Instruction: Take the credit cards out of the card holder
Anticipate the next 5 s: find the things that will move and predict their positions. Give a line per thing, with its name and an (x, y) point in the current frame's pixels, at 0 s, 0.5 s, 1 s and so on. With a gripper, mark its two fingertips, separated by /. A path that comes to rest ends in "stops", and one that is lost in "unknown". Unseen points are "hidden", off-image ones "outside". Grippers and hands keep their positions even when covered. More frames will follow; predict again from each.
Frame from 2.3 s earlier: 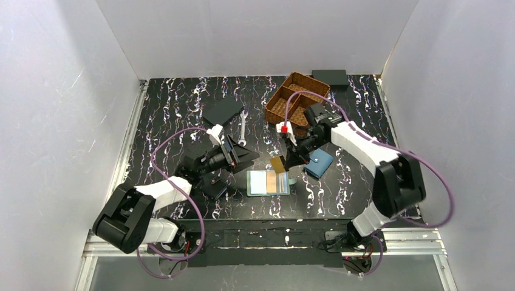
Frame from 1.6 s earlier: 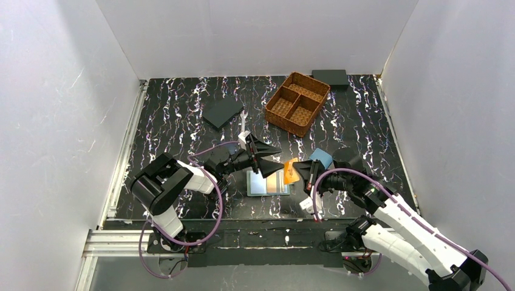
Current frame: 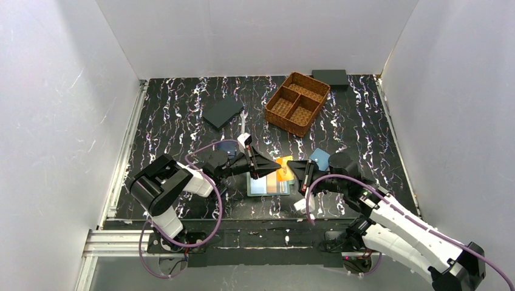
orange credit card: (285, 168) (277, 165) (268, 162) (276, 150) (284, 138) (295, 115) (299, 105) (303, 106) (300, 113) (298, 120) (298, 120)
robot's left gripper: (281, 167)/(281, 166) (268, 163)/(268, 163) (264, 160)/(264, 160) (262, 157)/(263, 157) (240, 159)/(248, 163) (235, 172)/(246, 172) (235, 175)/(247, 174) (235, 176)/(247, 175) (235, 176)/(247, 175) (237, 176)/(249, 174) (253, 180)/(267, 178)
robot's right gripper: (287, 164)/(287, 164) (299, 176)/(290, 157) (276, 169)/(280, 150) (268, 165)/(268, 161) (286, 140)/(286, 140) (297, 113)/(297, 113) (301, 104)/(301, 104) (303, 110)/(303, 110) (302, 113)/(302, 113) (300, 108)/(305, 107) (297, 150)/(302, 142)

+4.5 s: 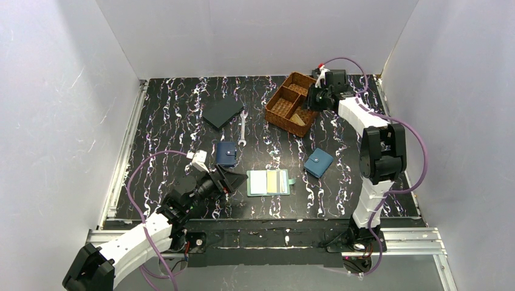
robot's left gripper: (235, 176)/(247, 175) (249, 176)/(261, 174) (256, 181)/(274, 182) (264, 184)/(284, 186) (263, 185)/(283, 189) (262, 185)/(280, 189) (256, 185)/(279, 191) (258, 181)/(281, 186) (264, 181)/(285, 187) (262, 184)/(282, 188) (262, 185)/(280, 190)
robot's right gripper: (302, 108)/(305, 108) (298, 126)/(304, 119) (300, 154)/(305, 147) (304, 149)/(308, 143) stops

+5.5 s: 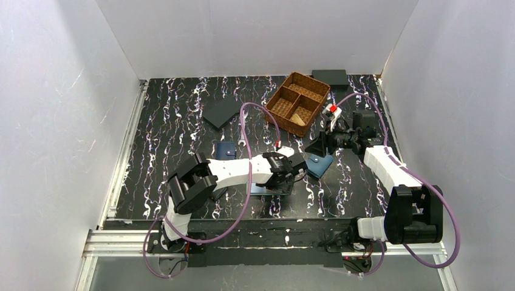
orange credit card: (272, 182) hidden hidden hidden (269, 180) (268, 180) (268, 180) (268, 179) (269, 181) (263, 182) (258, 183)
light green card holder: (269, 182) (267, 182) (263, 182) (264, 182) (265, 182) (265, 182) (265, 182) (265, 182) (265, 182) (260, 185) (256, 187)
robot's left gripper: (264, 185)/(281, 190) (265, 187)/(279, 191) (265, 188)/(277, 191) (263, 187)/(268, 186) (262, 187)/(266, 186) (260, 184)/(261, 183) (261, 183)/(261, 183) (262, 183)/(262, 183) (262, 183)/(263, 182) (258, 184)/(261, 182) (251, 188)/(256, 185)
robot's right gripper: (305, 149)/(310, 143) (305, 149)/(310, 143) (305, 149)/(310, 143) (304, 150)/(308, 144) (280, 167)/(283, 165) (272, 173)/(277, 173) (272, 174)/(277, 174) (270, 176)/(273, 177) (267, 177)/(270, 177) (260, 185)/(263, 185) (261, 186)/(264, 185)

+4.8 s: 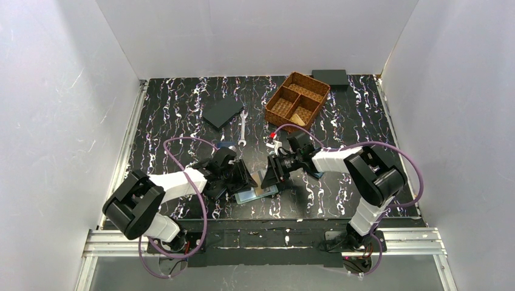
orange credit card: (258, 182) (258, 184) (259, 184) (259, 184) (259, 185) (260, 188) (266, 188) (265, 183) (265, 177) stops
light green card holder: (256, 187) (256, 187) (256, 187) (256, 187) (258, 188) (264, 188) (269, 188) (265, 183) (263, 177) (264, 174) (266, 174)
robot's left gripper: (251, 188)/(257, 185) (249, 186)/(262, 177) (251, 185)/(263, 173) (251, 188)/(259, 179) (250, 187)/(251, 186) (253, 186)/(253, 186) (256, 186)/(257, 186) (258, 178)/(258, 178) (262, 175)/(262, 175) (262, 174)/(262, 174) (258, 172)/(258, 172)
robot's right gripper: (261, 186)/(264, 186) (262, 188)/(265, 187) (256, 188)/(260, 185) (255, 190)/(258, 186) (259, 191)/(259, 185) (264, 190)/(265, 183) (266, 187)/(268, 181) (269, 182)/(270, 177) (270, 177)/(270, 172) (269, 173)/(269, 173) (269, 173)/(269, 173)

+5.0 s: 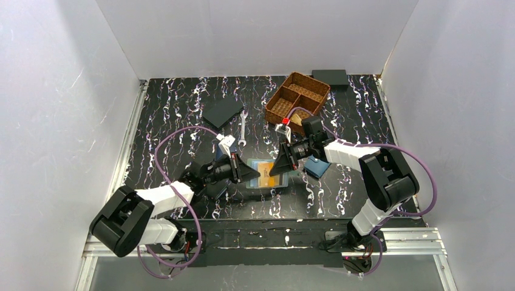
orange credit card: (268, 174) (269, 174) (276, 171) (292, 145) (299, 121) (305, 103) (304, 106) (304, 109) (300, 120) stops
light green card holder: (266, 174) (262, 174) (259, 185) stops
robot's left gripper: (259, 173)/(260, 173) (254, 173)/(254, 173) (248, 184)/(249, 184) (239, 175)/(243, 175) (222, 171)/(239, 170) (225, 174)/(241, 172) (227, 176)/(242, 173) (228, 177)/(242, 174) (228, 177)/(242, 174) (232, 178)/(245, 174) (238, 182)/(249, 177)
robot's right gripper: (269, 173)/(269, 173) (272, 173)/(272, 173) (279, 169)/(279, 169) (300, 135)/(300, 135) (308, 108)/(308, 108) (308, 105)/(308, 105) (307, 104)/(307, 104) (307, 107)/(307, 107) (306, 108)/(310, 109) (311, 106)/(322, 104) (305, 127)/(314, 119)

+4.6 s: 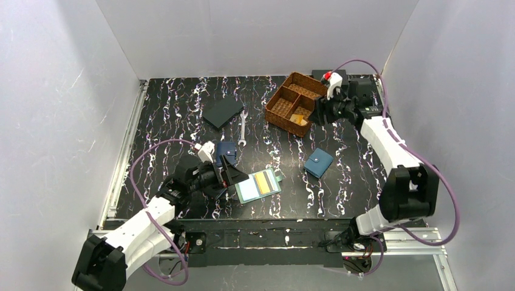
robot's left gripper: (236, 181)/(248, 176) (245, 186)/(255, 182) (251, 184)/(261, 179) (252, 184)/(261, 178) (253, 186)/(262, 181) (254, 188)/(261, 183) (255, 188)/(262, 185) (256, 189)/(262, 185) (258, 188)/(263, 185) (258, 188)/(261, 186) (256, 188)/(259, 185)
robot's right gripper: (309, 118)/(319, 112) (291, 151)/(295, 143) (269, 165)/(274, 161) (265, 167)/(271, 166) (265, 173)/(269, 172) (266, 174)/(270, 174) (267, 174)/(270, 174) (267, 175)/(270, 175) (266, 175)/(267, 175) (262, 180)/(263, 180) (262, 181)/(263, 181)

